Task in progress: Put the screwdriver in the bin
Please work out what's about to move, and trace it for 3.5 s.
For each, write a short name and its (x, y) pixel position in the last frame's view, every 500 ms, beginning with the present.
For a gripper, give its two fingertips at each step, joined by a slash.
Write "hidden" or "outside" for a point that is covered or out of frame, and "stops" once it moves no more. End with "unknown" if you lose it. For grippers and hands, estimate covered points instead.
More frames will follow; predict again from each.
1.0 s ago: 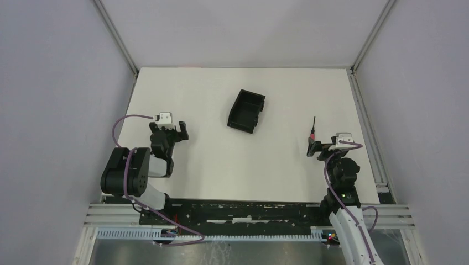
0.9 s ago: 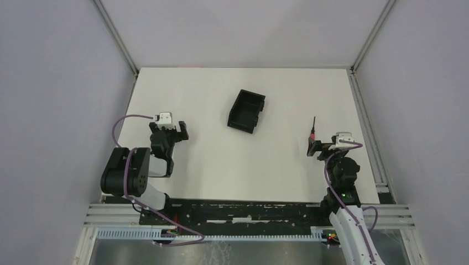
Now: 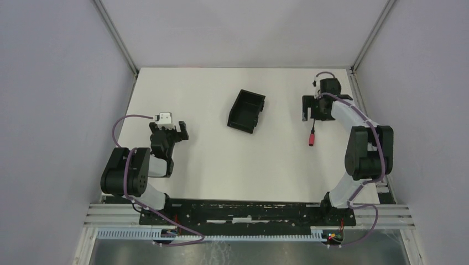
red-handled screwdriver: (313, 132) (314, 128) (321, 96) (257, 93) (247, 104) (246, 113) stops
right gripper: (305, 120)/(327, 120) (311, 128)/(316, 128) (319, 96)/(323, 96) (255, 94)/(260, 94) (246, 107)/(251, 106) (253, 113)/(266, 112) (274, 116)/(297, 116) (296, 137)/(327, 137)

